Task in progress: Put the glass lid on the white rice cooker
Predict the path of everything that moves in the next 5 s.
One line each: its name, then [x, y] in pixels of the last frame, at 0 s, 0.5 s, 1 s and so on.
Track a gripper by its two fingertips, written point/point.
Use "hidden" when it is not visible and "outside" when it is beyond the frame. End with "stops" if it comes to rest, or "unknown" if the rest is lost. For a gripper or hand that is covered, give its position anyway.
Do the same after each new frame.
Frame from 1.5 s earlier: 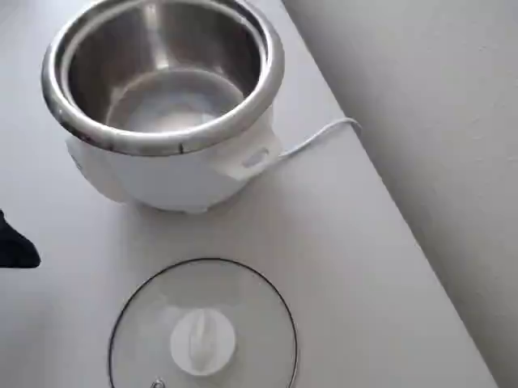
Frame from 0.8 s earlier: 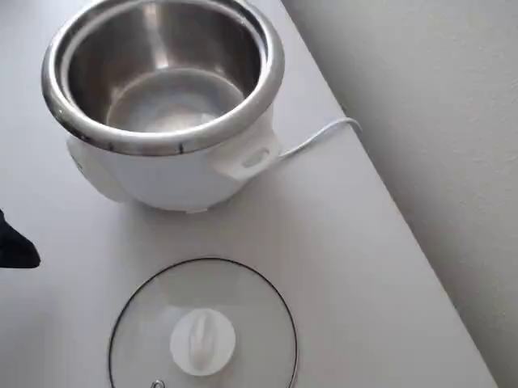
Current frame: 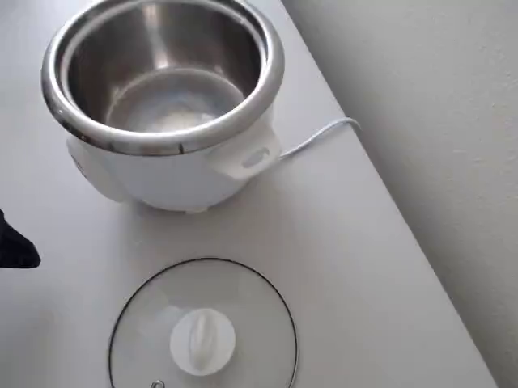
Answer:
glass lid with white handle: [203, 347] [203, 347] [203, 347] [203, 347] [203, 347] [203, 347] [203, 347] [203, 347] [202, 348] [198, 351] [194, 354]
black robot gripper: [39, 260]/[36, 264] [39, 258]/[37, 263] [40, 257]/[38, 261] [50, 257]/[48, 261] [74, 261]/[71, 264] [107, 270]/[102, 275] [152, 290]/[143, 298] [197, 309]/[184, 320] [221, 325]/[206, 336] [214, 335]/[200, 341] [206, 344]/[195, 346]

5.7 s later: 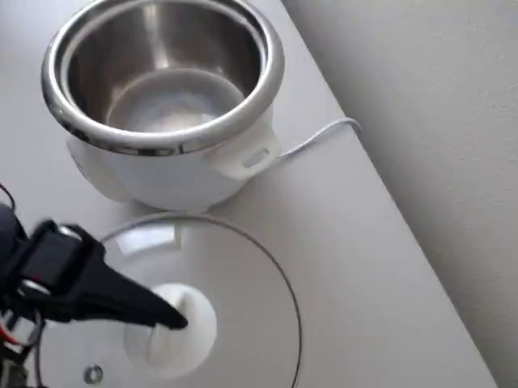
glass lid with white handle: [170, 338] [159, 225] [148, 113] [144, 46] [149, 50] [155, 53] [158, 54] [161, 56] stops
black robot gripper: [186, 323]/[172, 322] [171, 199]/[162, 198] [155, 75]/[152, 75] [149, 1]/[148, 2] [157, 2]/[154, 6] [165, 3]/[159, 11] [172, 3]/[166, 11] [179, 3]/[172, 11] [163, 6]/[159, 26] [147, 8]/[146, 42] [120, 27]/[122, 66]

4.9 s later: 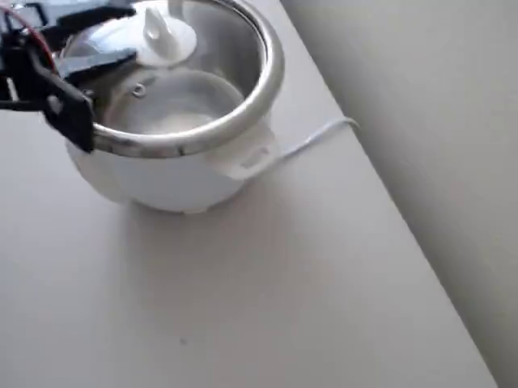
black robot gripper: [134, 11]/[136, 54] [63, 93]/[66, 116] [24, 156]/[27, 165] [35, 189]/[36, 197] [45, 223]/[44, 228] [52, 243]/[49, 247] stops

